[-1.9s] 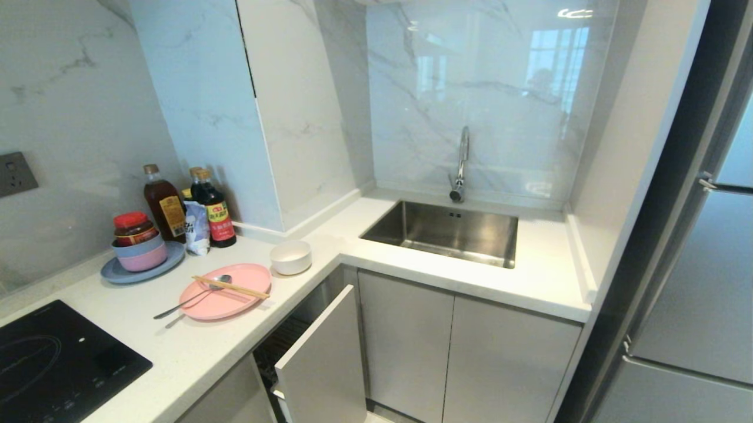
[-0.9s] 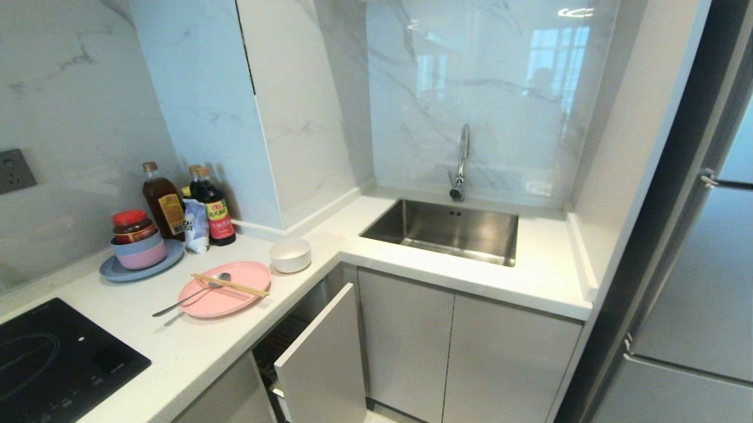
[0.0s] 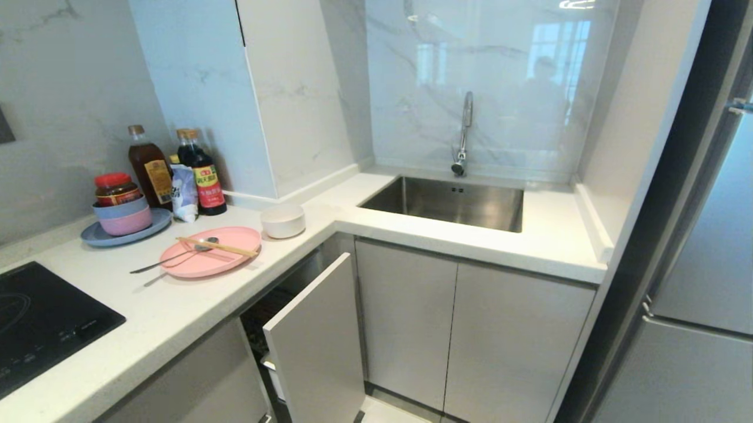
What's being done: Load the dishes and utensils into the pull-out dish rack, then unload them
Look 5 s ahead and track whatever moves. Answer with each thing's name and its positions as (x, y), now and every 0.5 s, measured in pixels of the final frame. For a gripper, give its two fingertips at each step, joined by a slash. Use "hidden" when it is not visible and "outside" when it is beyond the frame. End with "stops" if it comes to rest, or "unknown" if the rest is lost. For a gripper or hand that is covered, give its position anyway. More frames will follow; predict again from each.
pull-out wire dish rack: (294, 338) (287, 324) stops
white speckled bowl: (282, 221) (277, 195) (276, 191) stops
robot's left gripper: outside outside outside outside outside outside outside outside (202, 139)/(203, 139) (253, 178)/(254, 179) (271, 211)/(272, 211)

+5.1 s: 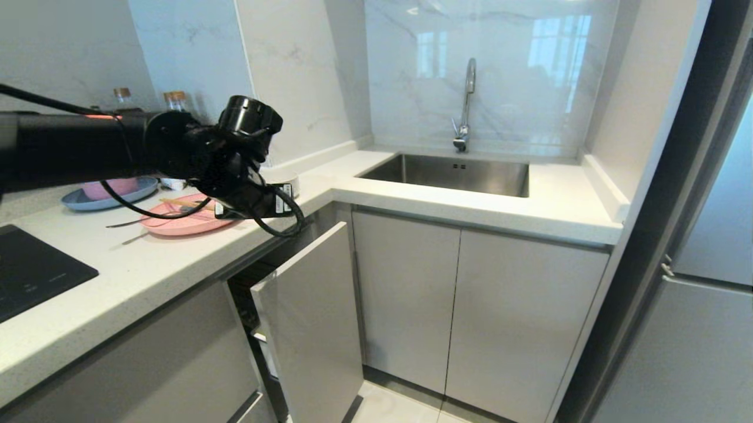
pull-out wire dish rack: (286, 320) (286, 320) (286, 320) (286, 320) (288, 320) (299, 324) (311, 329) (324, 334) (340, 341) (349, 343) (353, 345)
robot's left gripper: (272, 215)/(273, 215) (272, 232)/(273, 232) (276, 248)/(276, 248) (282, 257)/(282, 257) (289, 260)/(289, 260) (297, 265)/(298, 265) (318, 275)/(319, 275) (339, 283)/(340, 284) (361, 299)/(362, 299) (382, 312)/(383, 313) (403, 324)/(404, 325)

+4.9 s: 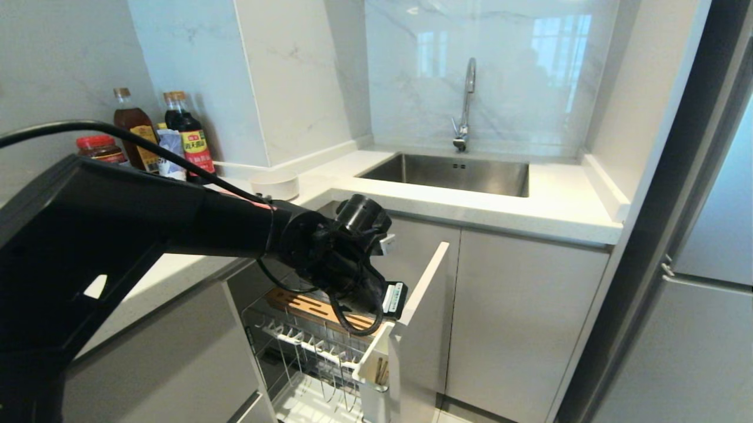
robot's left gripper: (398, 322)/(399, 322) (407, 329)/(408, 329) (408, 330)/(409, 330) (385, 311)/(386, 311) (324, 236)/(325, 236) (177, 147)/(179, 147) outside outside outside outside outside

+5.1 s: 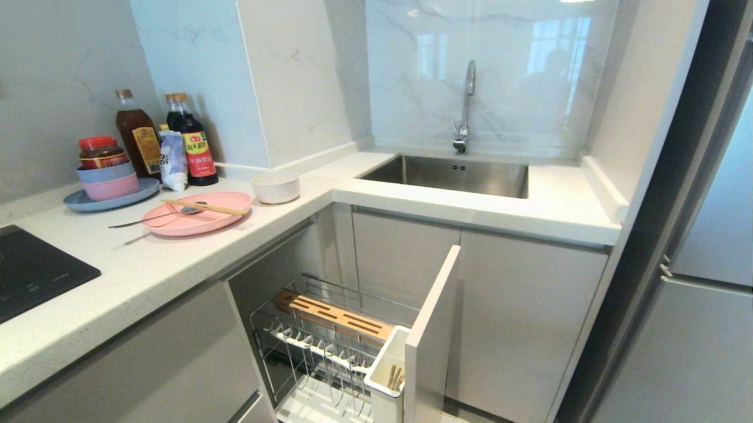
pull-out wire dish rack: (359, 347) (359, 347) (359, 345) (356, 338) (352, 328) (348, 317) (344, 307) (339, 299) stops
white speckled bowl: (275, 187) (275, 187) (274, 184) (260, 165) (240, 141) (213, 113) (179, 83) (143, 58) (130, 49) stops

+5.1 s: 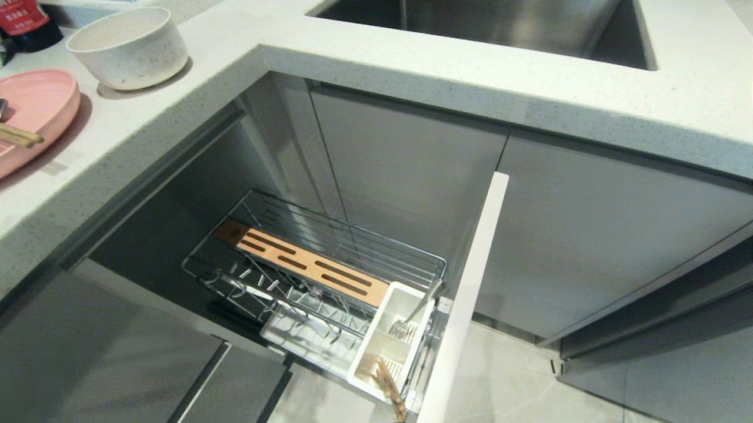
robot's left gripper: outside outside outside outside (75, 3)/(161, 11) (108, 11)/(199, 30) (133, 22)/(220, 42) (147, 30)/(226, 49) (187, 36)/(189, 36) (186, 24)/(190, 25) outside

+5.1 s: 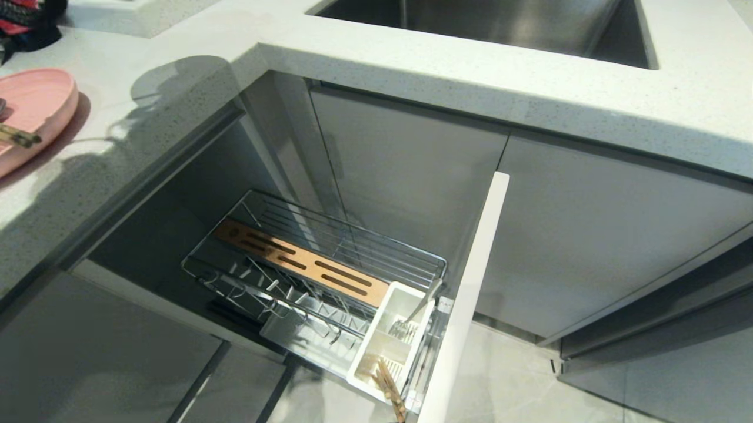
white speckled bowl: hidden hidden (228, 94) (304, 145) (342, 184) (361, 207) (365, 223) (363, 235) (358, 231) (350, 224) (346, 220)
robot's left gripper: outside outside (277, 59)/(280, 56) (331, 99)/(333, 96) (361, 147)/(363, 144) (380, 181)/(382, 179) (389, 207)/(391, 205) (382, 221)/(384, 220) (372, 209)/(374, 207) (355, 190)/(356, 188) (357, 201)/(358, 199)

